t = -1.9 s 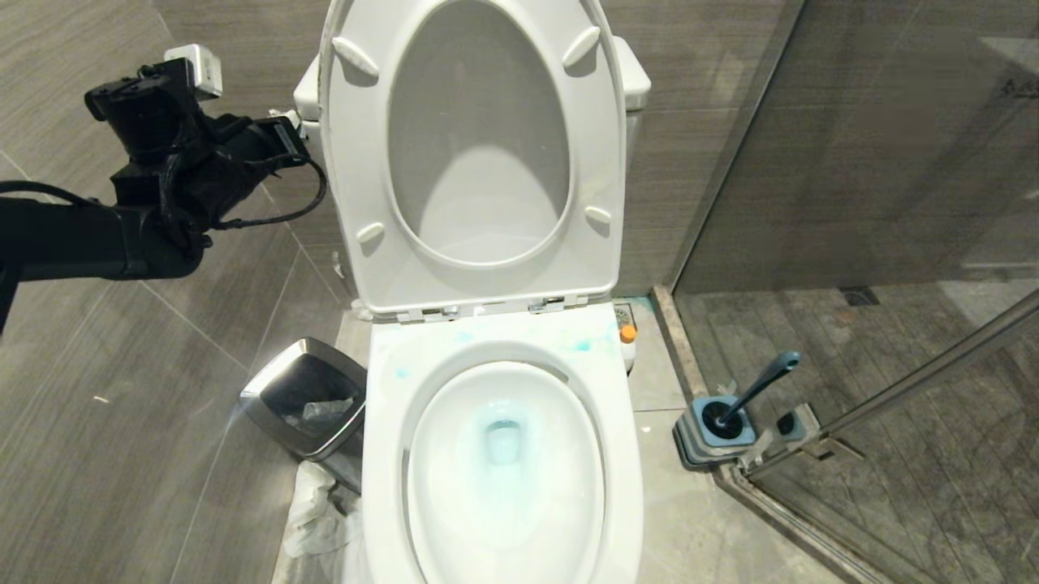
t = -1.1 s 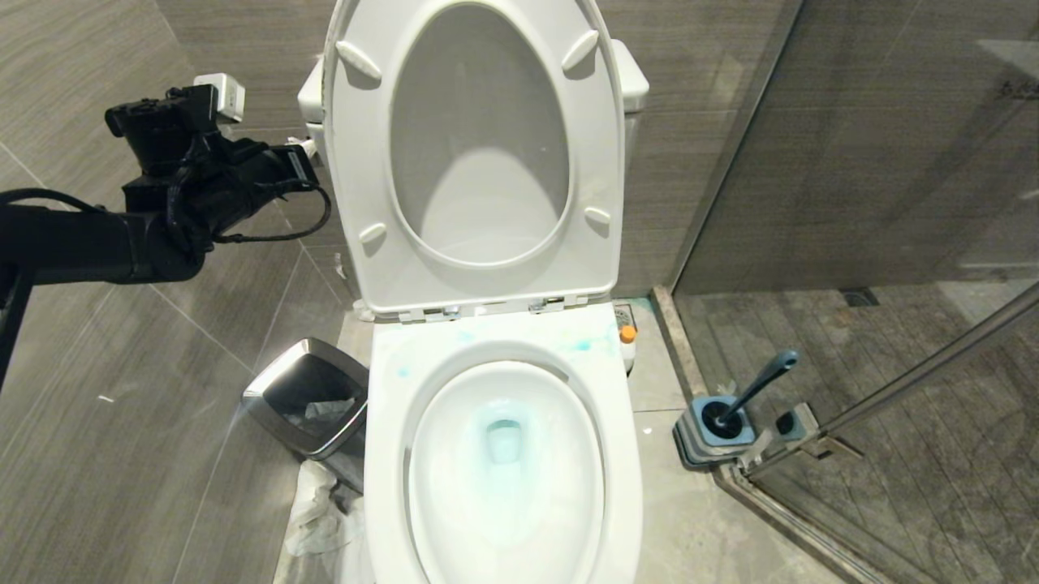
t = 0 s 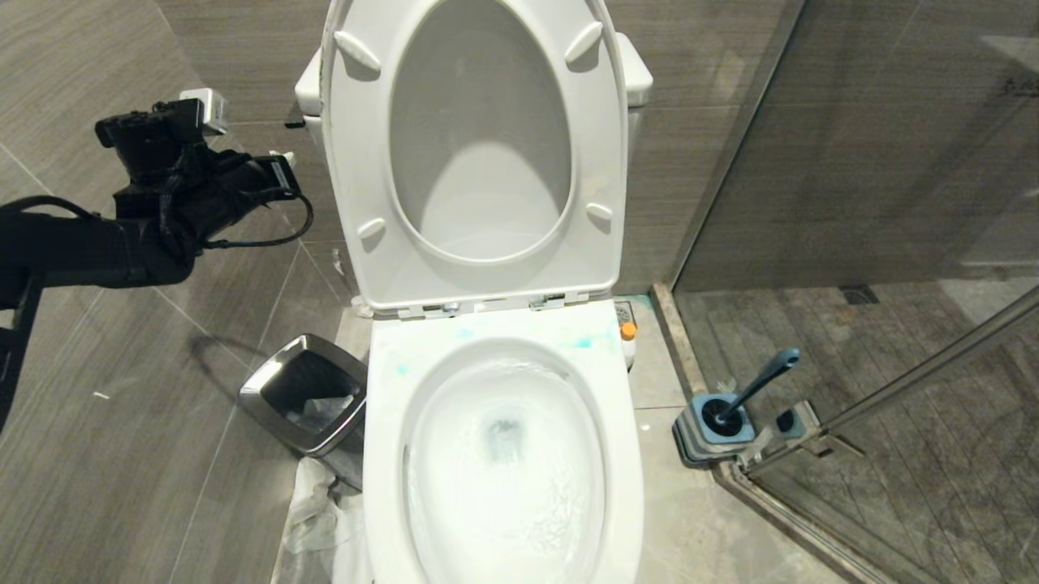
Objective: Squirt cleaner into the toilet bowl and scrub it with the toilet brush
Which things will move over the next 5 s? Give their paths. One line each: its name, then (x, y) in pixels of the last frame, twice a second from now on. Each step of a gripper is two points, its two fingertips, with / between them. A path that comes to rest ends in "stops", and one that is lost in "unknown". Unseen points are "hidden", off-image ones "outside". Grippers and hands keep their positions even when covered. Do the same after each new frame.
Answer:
white toilet lid: (474, 127) (474, 127) (474, 127) (474, 127) (474, 127) (474, 127) (474, 128) (473, 132) (473, 137) (473, 160) (475, 188)
white toilet seat ring: (476, 133) (476, 133) (476, 133) (476, 133) (476, 133) (476, 133) (476, 135) (476, 141) (476, 147) (477, 191) (482, 260)
robot's left gripper: (289, 151)/(290, 150) (190, 90)/(192, 90) (122, 10)/(123, 9) outside (254, 32)/(255, 32) (286, 58)/(287, 58) (311, 71)/(312, 72) (333, 93)/(334, 93) (351, 121)/(352, 121) (314, 231)/(315, 231) (257, 280)/(257, 281)

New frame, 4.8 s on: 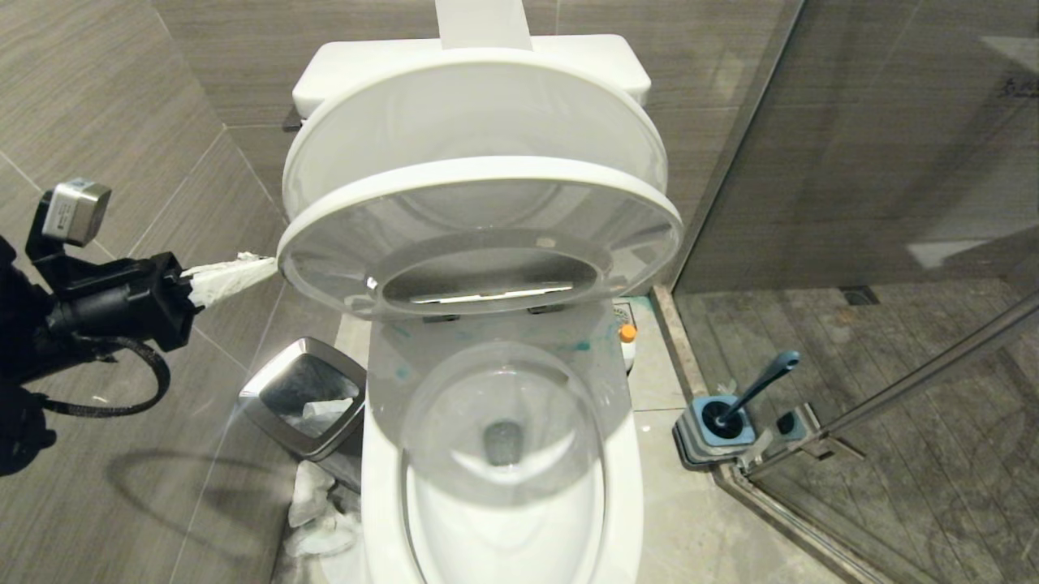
white toilet lid: (474, 178) (476, 201) (482, 228) (489, 254) (490, 267) (492, 279) (494, 291) (495, 300) (496, 310) (501, 334) (503, 383)
white toilet seat ring: (481, 240) (484, 289) (489, 320) (495, 350) (497, 363) (499, 376) (500, 389) (501, 399) (503, 408) (503, 417) (503, 426)
chrome flush lever: (294, 120) (294, 120) (311, 141) (328, 163) (333, 170) (338, 178) stops
robot's left gripper: (274, 265)/(274, 266) (233, 280)/(234, 281) (232, 284)/(232, 285) (225, 274)/(226, 276) (235, 299)/(236, 300) (288, 130)/(290, 130) (302, 126)/(304, 127) (330, 167)/(332, 169) (364, 257)/(366, 258) (380, 316)/(382, 317) (370, 376)/(372, 376)

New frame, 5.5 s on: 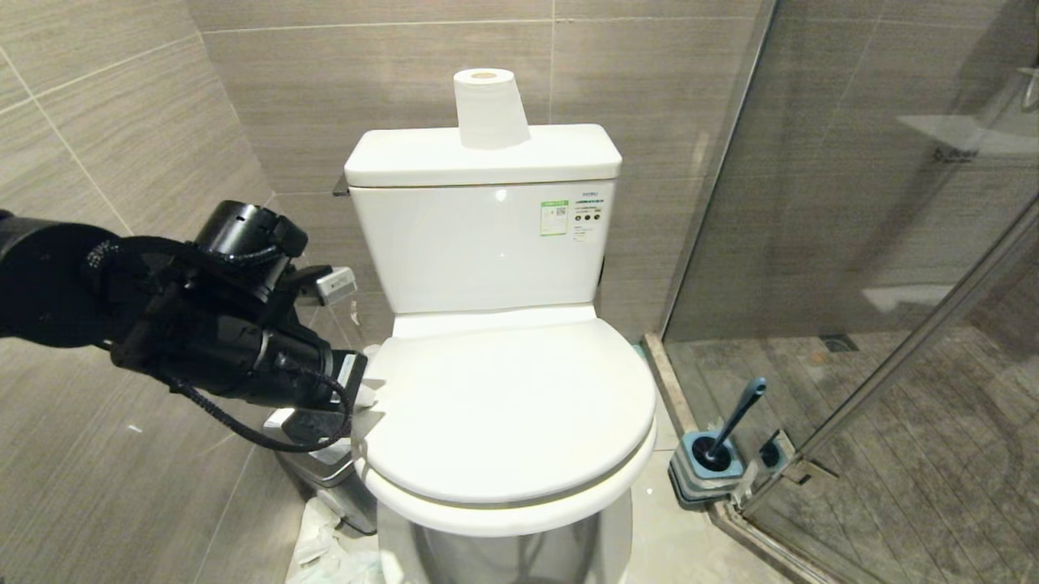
white toilet lid: (503, 409) (503, 418) (503, 414) (503, 416) (505, 428) (507, 445) (508, 450) (510, 456) (511, 461) (511, 467) (511, 472)
white toilet seat ring: (503, 432) (503, 437) (503, 440) (503, 443) (505, 451) (507, 459) (508, 463) (509, 467) (510, 471) (510, 476) (510, 480)
robot's left gripper: (365, 395)/(367, 396) (344, 392)/(346, 391) (328, 379)/(330, 379) (339, 319)/(340, 318) (359, 387)/(361, 387) (362, 435)/(364, 435) (363, 439)/(365, 439) (376, 444)/(377, 444) (394, 437)/(395, 437) (404, 418)/(405, 418) (406, 435)/(407, 436)

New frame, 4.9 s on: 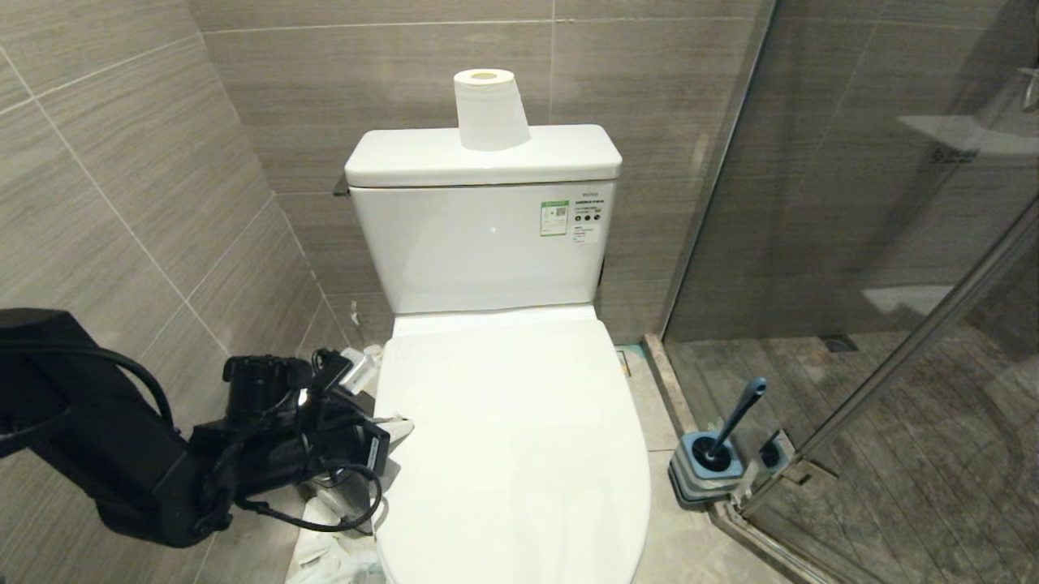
robot's left gripper: (406, 428)/(407, 429) (408, 448)/(409, 449) (413, 457)/(415, 457) (408, 427)/(409, 427) (352, 351)/(354, 351) (247, 352)/(249, 352) (79, 140)/(82, 140) outside stops

